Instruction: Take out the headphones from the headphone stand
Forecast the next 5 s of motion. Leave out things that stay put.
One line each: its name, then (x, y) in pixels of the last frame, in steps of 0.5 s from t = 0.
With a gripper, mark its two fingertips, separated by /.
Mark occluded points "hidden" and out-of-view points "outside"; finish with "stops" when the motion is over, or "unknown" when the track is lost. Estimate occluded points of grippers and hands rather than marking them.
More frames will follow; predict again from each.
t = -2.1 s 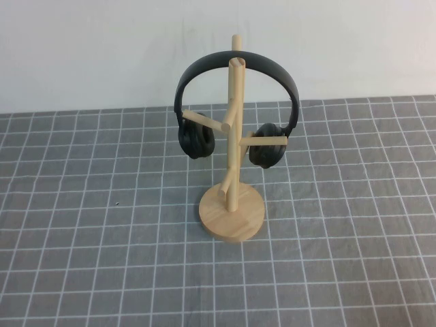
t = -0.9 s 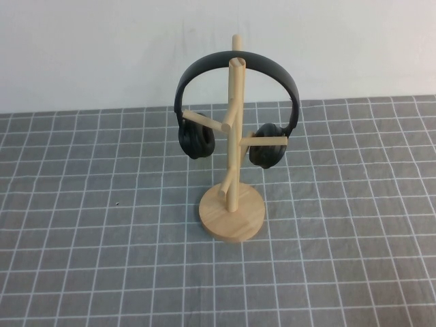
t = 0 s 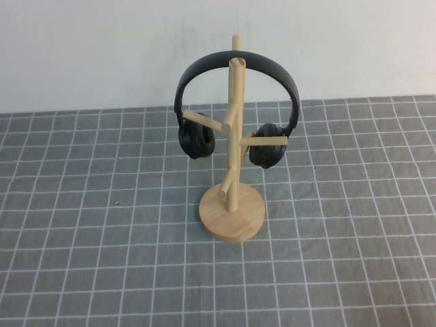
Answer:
black headphones: (236, 109) (236, 109) (236, 109) (236, 109) (236, 109) (236, 109) (236, 109) (242, 92) (248, 75) (258, 77) (272, 93)
wooden headphone stand: (234, 150) (234, 150) (234, 150) (234, 150) (234, 150) (234, 150) (234, 150) (237, 144) (240, 137) (250, 149) (263, 174)
robot's left gripper: outside outside outside outside outside (100, 78)/(100, 78) (163, 67)/(192, 88) (183, 55)/(208, 75) (193, 36)/(198, 39) (189, 24)/(194, 28) (203, 37)/(207, 41)

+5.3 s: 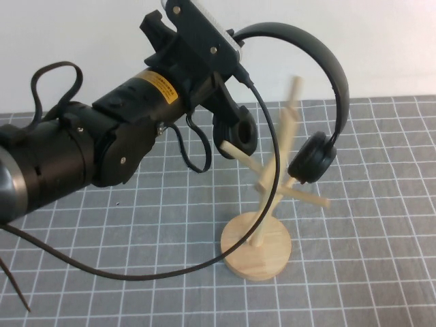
black headphones: (281, 102) (284, 83) (274, 5) hidden (93, 141) (127, 180) (145, 205) (145, 212) stops
robot's left gripper: (231, 40)/(235, 44) (232, 20)/(236, 24) outside outside (2, 61)/(7, 60) (84, 183)/(87, 183) (87, 200)/(91, 200) (79, 194)/(99, 190) outside outside outside

